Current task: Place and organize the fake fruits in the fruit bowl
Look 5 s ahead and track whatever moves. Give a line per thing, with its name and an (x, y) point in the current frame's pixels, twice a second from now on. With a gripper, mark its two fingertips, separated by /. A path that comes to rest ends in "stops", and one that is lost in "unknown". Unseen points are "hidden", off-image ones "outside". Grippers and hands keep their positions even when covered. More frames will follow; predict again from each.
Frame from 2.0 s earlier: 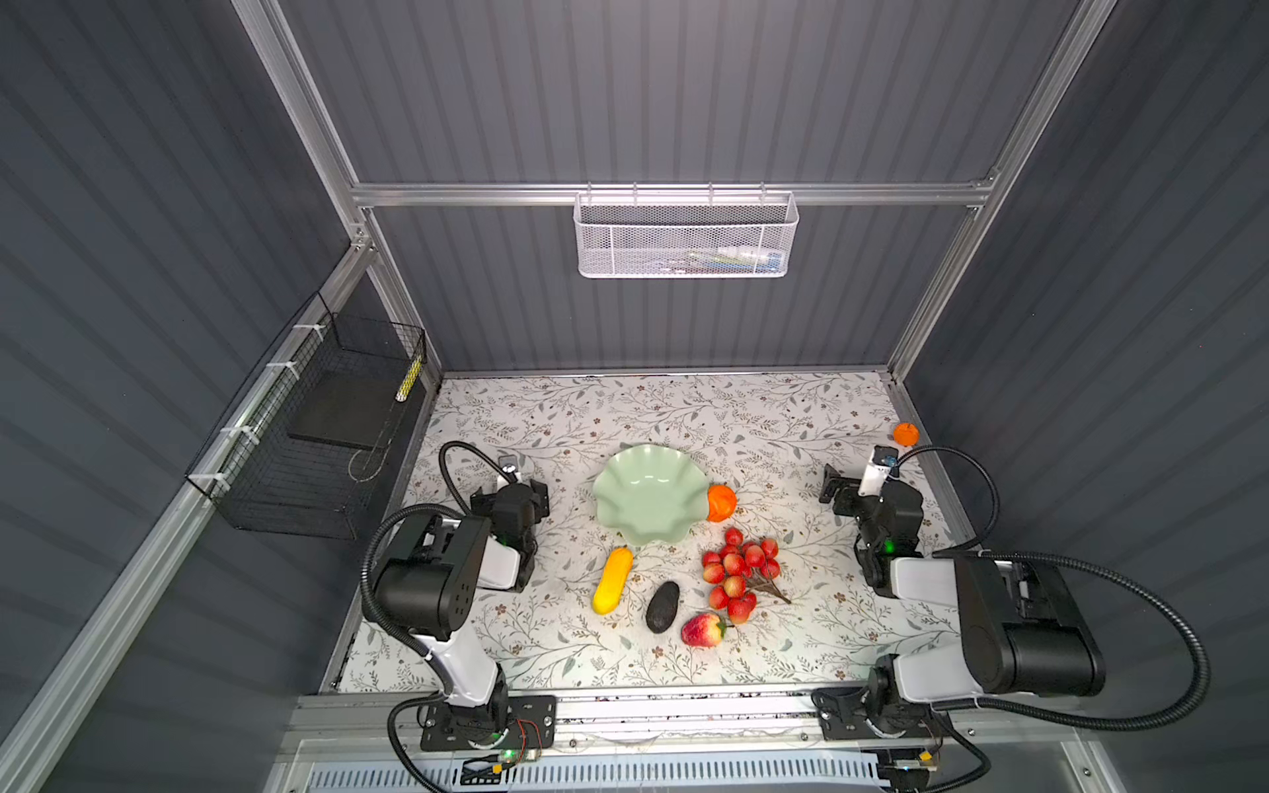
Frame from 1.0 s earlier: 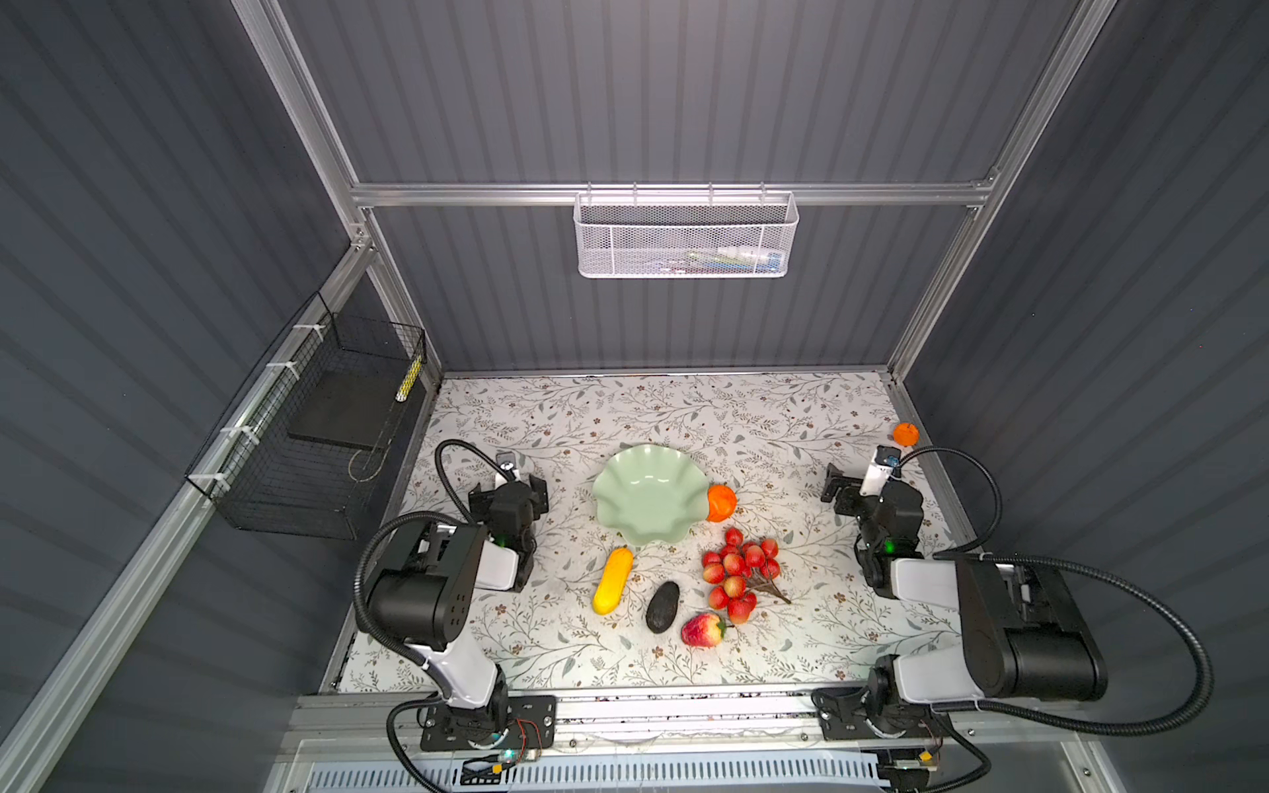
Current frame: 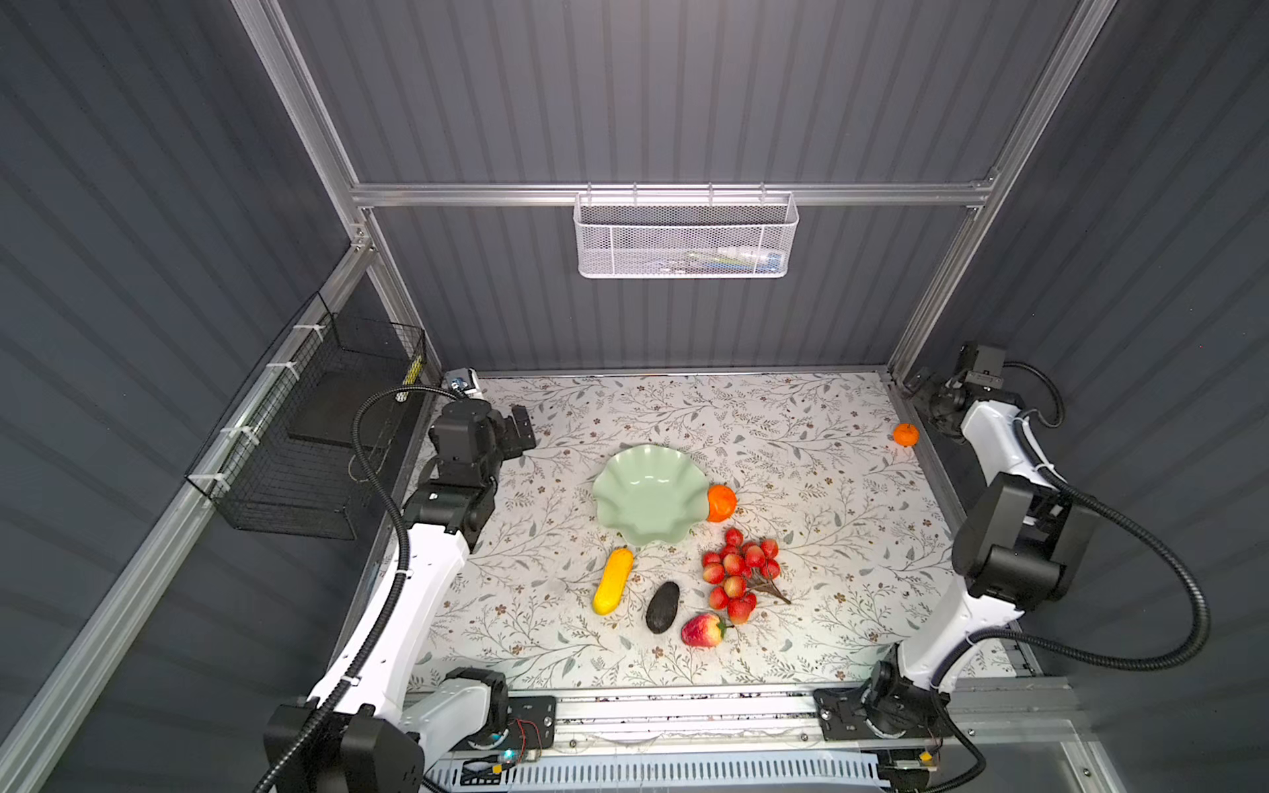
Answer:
small orange tangerine: (904, 434) (904, 434) (904, 434) (904, 434) (902, 432) (887, 437) (863, 456) (863, 471) (857, 479) (837, 475) (752, 454)
robot's left gripper: (460, 422)/(517, 409) (459, 426)/(517, 415) (468, 429)/(524, 420) stops
robot's right gripper: (906, 390)/(945, 420) (901, 395)/(937, 420) (894, 410)/(925, 431) (895, 409)/(921, 426) (894, 416)/(914, 429) (887, 424)/(897, 430) (849, 440)/(861, 445) (835, 445)/(868, 460) (838, 464)/(870, 480) (832, 475)/(851, 483) (734, 443)/(754, 445)

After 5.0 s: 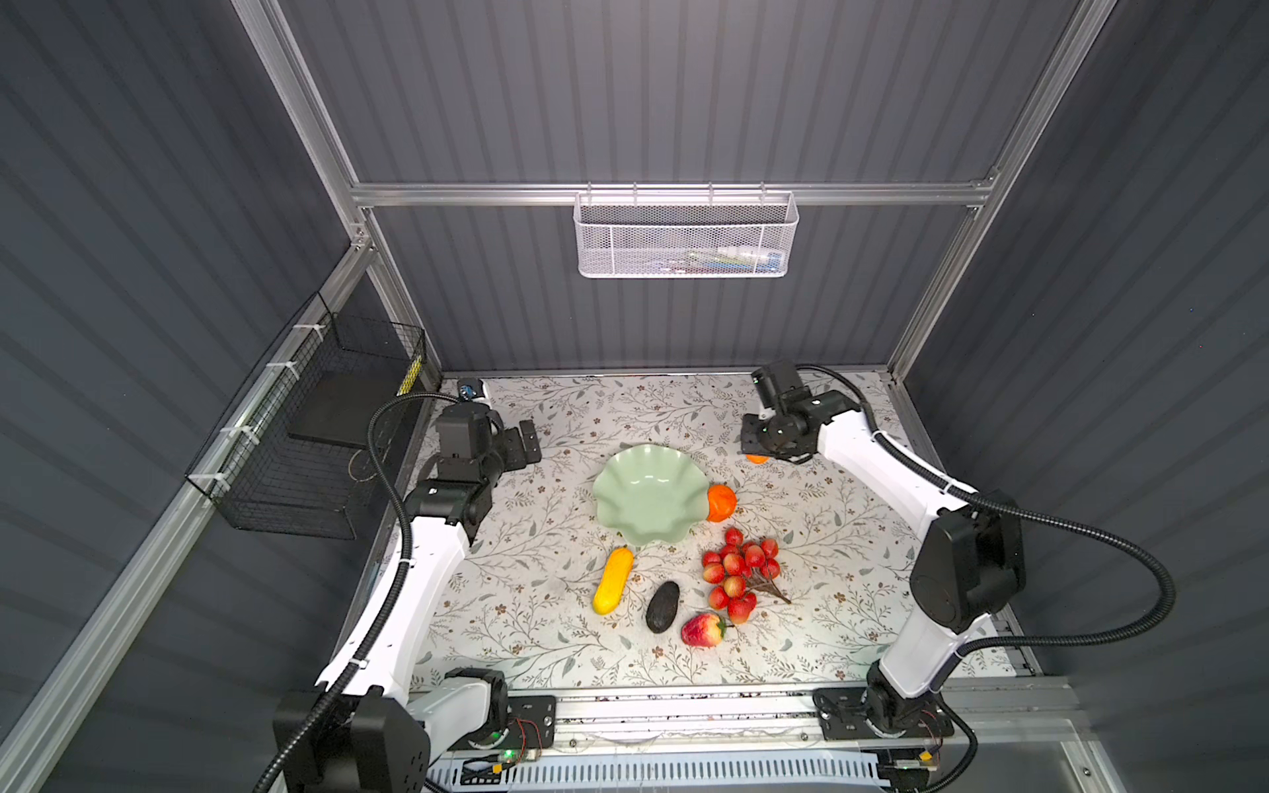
small orange tangerine: (757, 452) (666, 478) (658, 494) (656, 492) (656, 492) (656, 492) (656, 492) (656, 492) (658, 492) (668, 494) (672, 496)
long yellow fruit: (613, 579) (613, 579) (613, 579) (613, 579) (611, 580) (605, 585) (596, 558) (625, 486) (634, 487) (644, 496) (648, 500)
robot's left gripper: (475, 437)/(529, 427) (473, 441)/(526, 427) (508, 504)/(547, 486) (557, 527)/(596, 516) (592, 571)/(633, 574) (604, 577)/(623, 578) (589, 546)/(609, 546) (622, 481)/(641, 481) (628, 481)/(647, 481) (621, 470)/(656, 469) (580, 435)/(627, 432)
robot's right gripper: (743, 442)/(763, 444) (649, 472)/(669, 469) (643, 491)/(662, 487) (632, 454)/(676, 450) (718, 429)/(762, 440) (729, 426)/(772, 439) (737, 422)/(779, 436) (739, 463)/(782, 475) (737, 483)/(778, 495) (725, 489)/(759, 507) (713, 489)/(740, 509)

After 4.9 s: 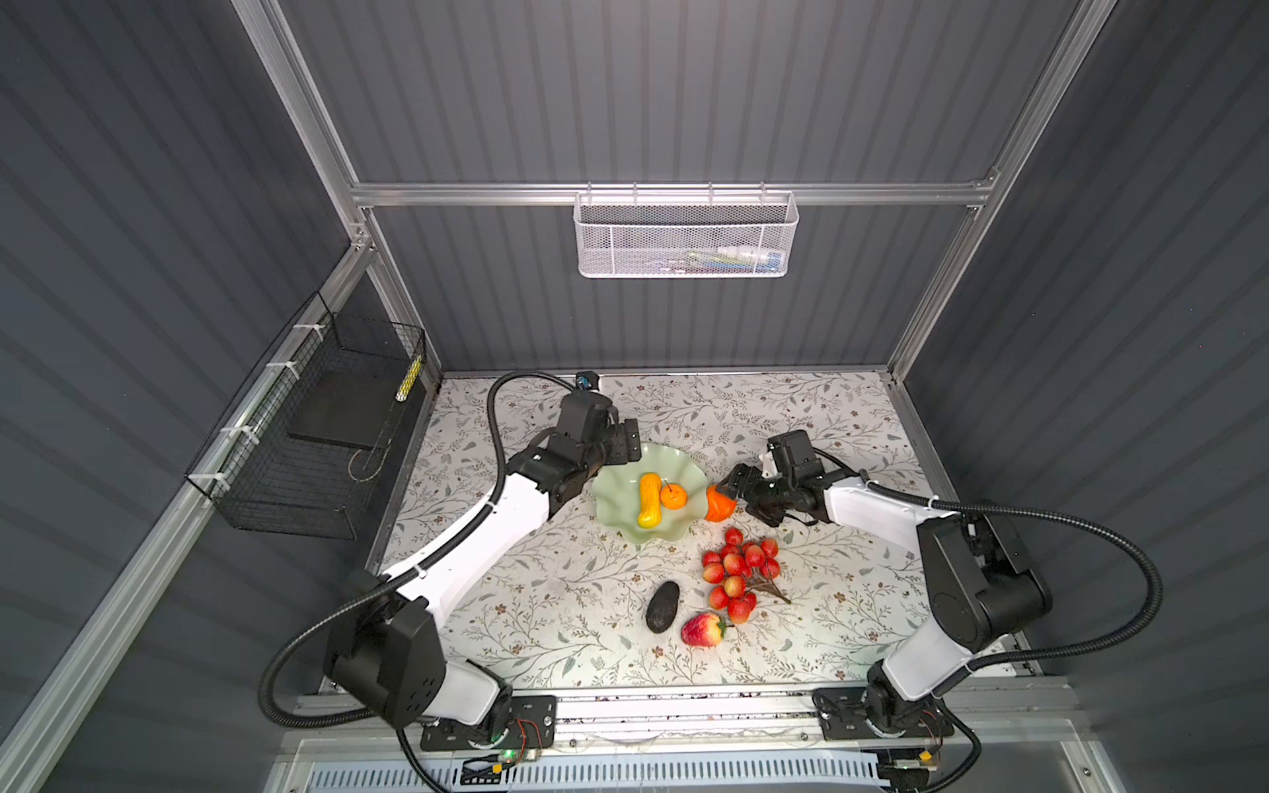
large orange: (720, 502) (716, 501) (719, 500) (719, 501) (718, 501) (716, 474) (666, 470) (630, 484) (625, 494) stops
robot's left gripper: (591, 432)/(636, 429) (551, 449)/(603, 443) (547, 449)/(601, 442) (548, 455)/(601, 448) (547, 457)/(601, 450) (537, 469)/(591, 461) (513, 495)/(568, 486) (511, 508)/(566, 498) (562, 518)/(605, 517) (622, 580)/(663, 592) (644, 597)/(679, 609)
robot's right gripper: (717, 489)/(744, 508) (707, 488)/(728, 505) (709, 486)/(725, 498) (715, 487)/(739, 499) (707, 489)/(735, 501) (724, 468)/(745, 474) (643, 463)/(665, 461) (613, 473)/(641, 468) (657, 424)/(699, 428) (734, 435)/(774, 449) (746, 446)/(787, 461)

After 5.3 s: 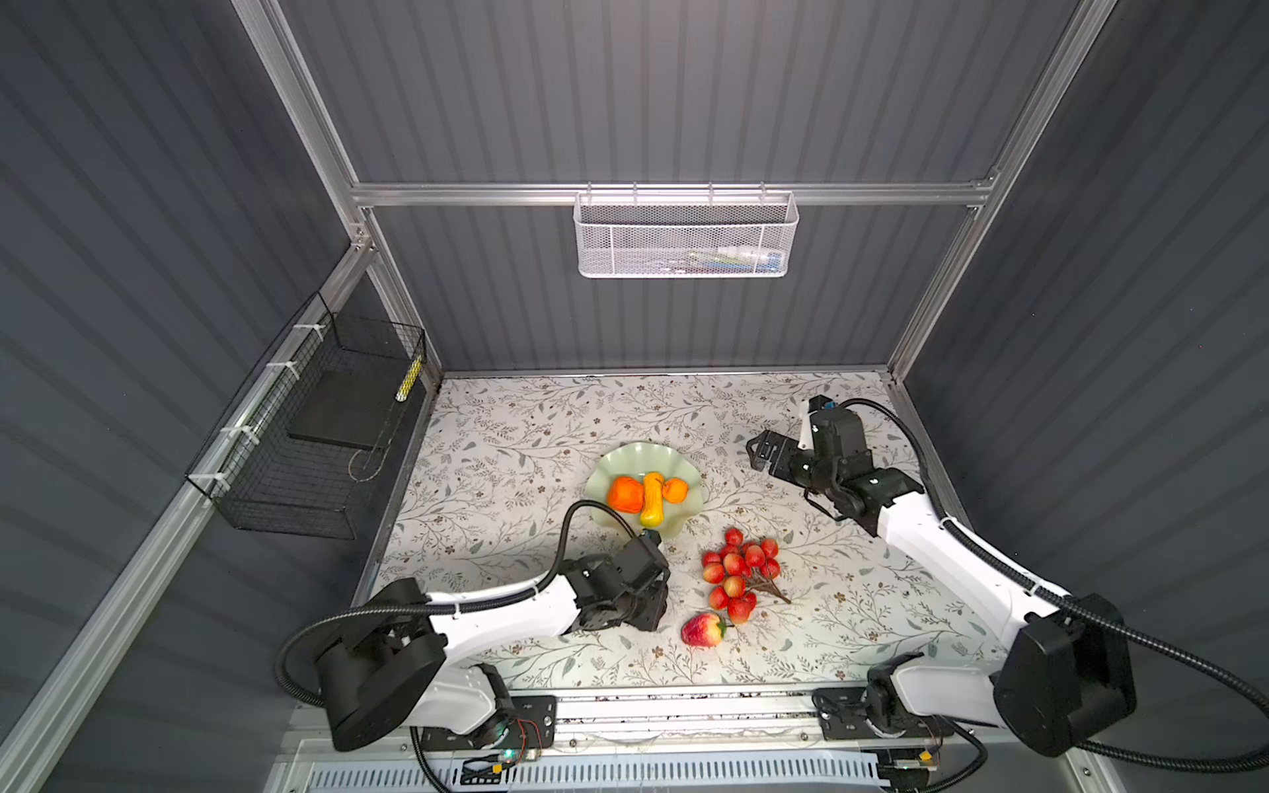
dark avocado: (652, 605) (625, 515) (635, 480) (639, 459) stops
red and yellow strawberry: (704, 630) (704, 630) (704, 630) (704, 630) (704, 630) (703, 631) (693, 617) (682, 565) (676, 507) stops
robot's left gripper: (643, 601)/(664, 609) (614, 505)/(638, 511) (632, 453)/(652, 459) (628, 452)/(661, 462) (581, 409)/(633, 414) (520, 457)/(577, 452) (500, 464)/(559, 455) stops
robot's right gripper: (748, 445)/(789, 461) (748, 445)/(788, 462) (754, 454)/(794, 470) (738, 510)/(782, 517) (710, 628)/(756, 624) (693, 637)/(730, 632) (687, 630)/(709, 625) (675, 564)/(696, 559) (663, 498)/(682, 494) (662, 489)/(701, 480) (753, 577)/(786, 572)

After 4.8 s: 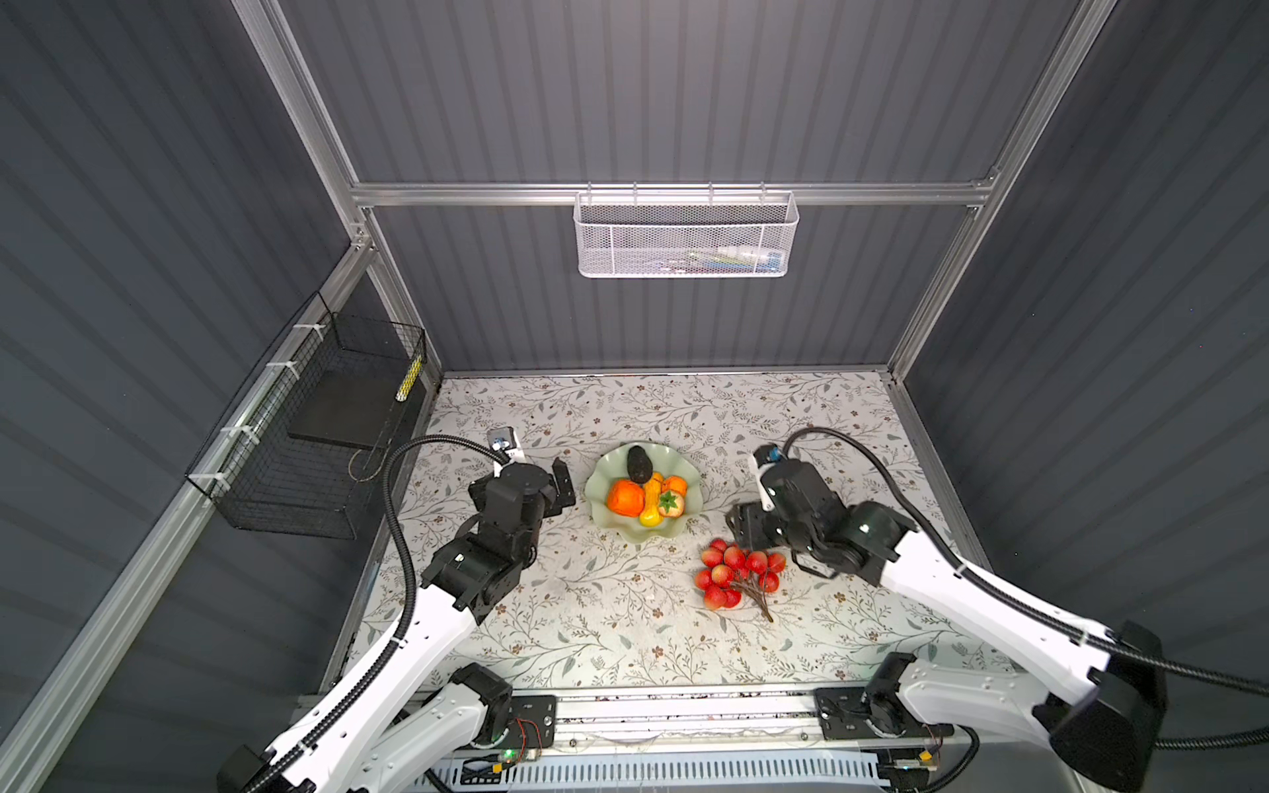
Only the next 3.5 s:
bunch of red lychees: (740, 571) (740, 571) (740, 571) (744, 545) (692, 458) (656, 454) (664, 460) (668, 462)
robot's left gripper: (500, 474)/(557, 462) (502, 474)/(559, 463) (501, 475)/(558, 464) (498, 475)/(555, 463) (505, 475)/(562, 464) (529, 475)/(585, 473) (511, 471)/(567, 469) (467, 508)/(516, 502)
robot's right gripper: (726, 519)/(760, 514) (763, 617)/(797, 615) (748, 604)/(770, 604) (758, 581)/(762, 580) (712, 489)/(716, 488) (667, 482)/(680, 478) (691, 464)/(738, 453) (840, 493)/(893, 505)

